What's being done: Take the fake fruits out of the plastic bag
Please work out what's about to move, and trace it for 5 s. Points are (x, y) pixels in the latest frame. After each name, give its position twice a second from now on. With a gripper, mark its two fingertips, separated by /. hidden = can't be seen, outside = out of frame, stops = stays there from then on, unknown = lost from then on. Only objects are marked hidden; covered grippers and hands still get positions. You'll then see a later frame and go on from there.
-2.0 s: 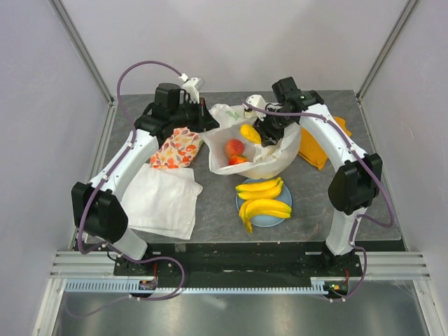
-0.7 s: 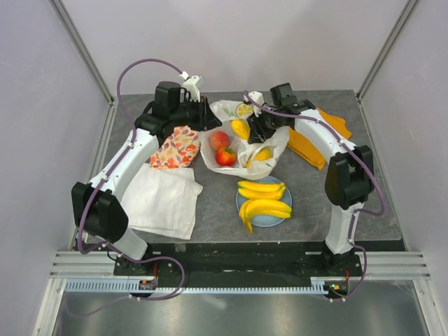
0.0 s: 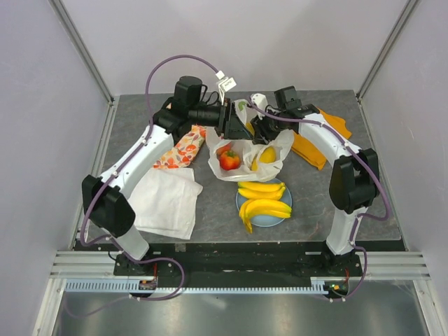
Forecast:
red-orange tomato: (230, 160) (231, 158) (232, 157) (231, 151) (232, 153) (232, 152) (232, 150) (232, 143) (238, 127) (253, 152) (254, 170)
peach: (225, 150) (226, 147) (225, 144) (225, 143) hidden hidden hidden hidden (222, 137) hidden hidden
oblong yellow fruit: (251, 129) (251, 131) (251, 134) (254, 134) hidden hidden (261, 139) (260, 138) (257, 136) (259, 136) (261, 135)
robot's left gripper: (250, 134)/(254, 138) (258, 141)/(264, 150) (235, 135)/(247, 139) (226, 140)/(238, 148) (218, 150)/(230, 157) (223, 145)/(235, 152) (222, 147)/(236, 155) (226, 153)/(233, 157) (232, 120)/(239, 125) (250, 154)/(252, 163) (250, 171)/(252, 180)
robot's right gripper: (255, 141)/(260, 135) (257, 142)/(262, 135) (258, 147)/(264, 141) (262, 151)/(275, 137) (257, 158)/(268, 140) (256, 187)/(264, 169) (257, 189)/(264, 170) (255, 182)/(263, 163) (262, 167)/(274, 151) (269, 144)/(285, 132) (278, 130)/(297, 117)

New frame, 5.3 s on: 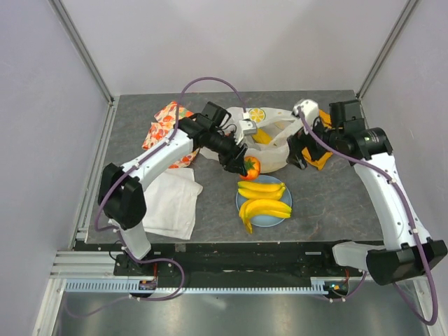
red-orange tomato: (249, 168) (249, 162) (245, 159) (242, 157) (240, 157) (241, 156) (236, 159) (233, 162) stops
robot's left gripper: (244, 165)/(247, 174) (243, 160)/(246, 169) (239, 157)/(243, 166) (235, 154)/(239, 162) (234, 155)/(238, 163) (235, 154)/(239, 162) (224, 158)/(229, 167) (226, 161)/(231, 171) (225, 160)/(230, 169) stops
robot's right gripper: (287, 160)/(303, 144) (293, 206)/(300, 193) (287, 210)/(293, 200) (282, 210)/(283, 208) (280, 210)/(282, 208) (275, 206)/(283, 197) (282, 195)/(291, 181) (295, 214)/(301, 198) (283, 212)/(289, 199) (283, 210)/(284, 208) (284, 217)/(285, 215)

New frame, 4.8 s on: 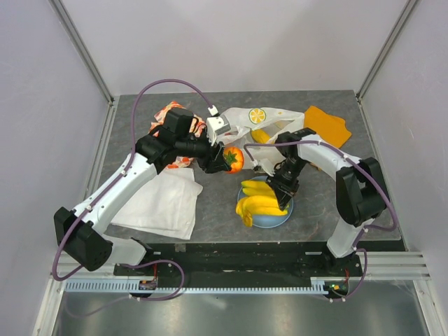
red-orange tomato: (232, 160) (231, 160) (230, 160) (230, 160) (230, 159) (230, 158) (219, 146) (201, 130) (188, 120) (188, 130) (190, 136)
large banana bunch: (260, 208) (262, 217) (261, 217) (261, 217) (266, 217) (273, 217) (275, 216) (276, 216) (276, 215) stops
robot's left gripper: (225, 157)/(230, 167) (225, 157)/(230, 167) (223, 157)/(228, 167) (223, 158)/(229, 167) (224, 158)/(229, 167) (224, 156)/(229, 166) (222, 146)/(228, 156) (206, 122)/(215, 131) (179, 118)/(190, 128) (179, 130)/(190, 140) (181, 138)/(191, 148)
robot's right gripper: (281, 209)/(282, 207) (283, 219)/(284, 217) (282, 217)/(283, 215) (283, 221)/(285, 219) (278, 218)/(285, 209) (279, 211)/(287, 200) (285, 191)/(295, 174) (257, 211)/(265, 195) (255, 232)/(270, 219) (255, 234)/(262, 228) (261, 237)/(264, 234)

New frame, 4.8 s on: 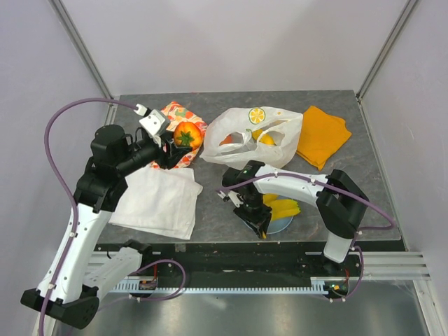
red-orange tomato: (188, 136) (193, 136) (197, 136) (197, 136) (198, 134) (198, 134) (198, 134) (200, 136) (222, 157) (245, 180) (265, 199)
large banana bunch: (274, 211) (270, 217) (263, 218) stops
robot's left gripper: (180, 136)/(190, 146) (186, 137)/(195, 147) (190, 136)/(198, 145) (190, 136)/(199, 146) (191, 134)/(200, 143) (191, 133)/(199, 142) (190, 133)/(199, 142) (191, 134)/(199, 145) (239, 180)/(239, 193) (259, 190)/(259, 201) (260, 193)/(262, 202)
robot's right gripper: (260, 237)/(263, 233) (257, 240)/(260, 237) (249, 234)/(252, 232) (246, 222)/(248, 222) (242, 219)/(244, 220) (242, 215)/(245, 217) (233, 200)/(246, 206) (239, 183)/(251, 180) (297, 115)/(308, 120) (305, 117)/(318, 117) (304, 120)/(316, 121)

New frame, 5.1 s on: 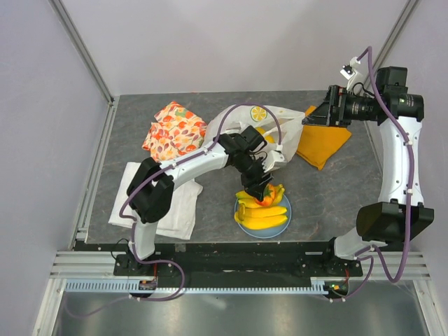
oblong yellow fruit: (263, 134) (263, 134) (263, 134) (263, 135) (262, 135) (261, 136) (262, 137) (258, 137) (252, 133) (253, 131) (256, 131)
yellow mango: hidden hidden hidden hidden hidden hidden (278, 158) (278, 155) hidden (279, 146) (282, 146)
robot's left gripper: (260, 190)/(262, 199) (258, 189)/(261, 201) (258, 186)/(261, 200) (255, 152)/(260, 170) (233, 123)/(245, 142) (219, 132)/(219, 132) (225, 138)/(225, 138) (225, 137)/(225, 137) (228, 139)/(228, 139) stops
robot's right gripper: (304, 121)/(316, 121) (303, 120)/(315, 121) (303, 120)/(315, 121) (307, 102)/(324, 97) (260, 121)/(268, 117) (273, 171)/(279, 168) (264, 137)/(272, 128) (264, 147)/(272, 137) (260, 147)/(270, 135) (263, 138)/(265, 135) (267, 137)/(268, 136)

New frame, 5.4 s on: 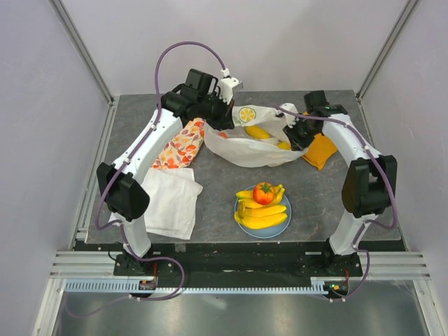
white plastic bag: (255, 136) (264, 143) (269, 146) (270, 146) (271, 146) (273, 151) (273, 151) (272, 152) (270, 153) (264, 150) (260, 146)
peach: (222, 137) (230, 143) (234, 146) hidden hidden hidden hidden hidden hidden hidden hidden
oblong yellow fruit: (258, 132) (264, 137) (267, 140) hidden (272, 144) (276, 147) (272, 147) (268, 147) hidden hidden (261, 141)
yellow mango: (284, 146) (286, 154) (288, 158) (287, 158) (287, 159) (285, 168) (287, 167) (288, 167) (287, 173) (281, 167) (275, 162)
robot's left gripper: (234, 127)/(234, 127) (246, 128)/(246, 128) (239, 120)/(248, 129) (266, 146)/(266, 167) (254, 165)/(254, 178) (246, 172)/(246, 172) (246, 176)/(246, 176) (245, 174)/(245, 174) stops
robot's right gripper: (293, 150)/(295, 147) (307, 159)/(313, 152) (287, 155)/(292, 149) (277, 147)/(282, 143) (276, 150)/(281, 147) (295, 183)/(299, 179) (282, 167)/(297, 156) (280, 172)/(295, 159) (283, 185)/(294, 169) (280, 180)/(291, 164) (269, 167)/(284, 154)

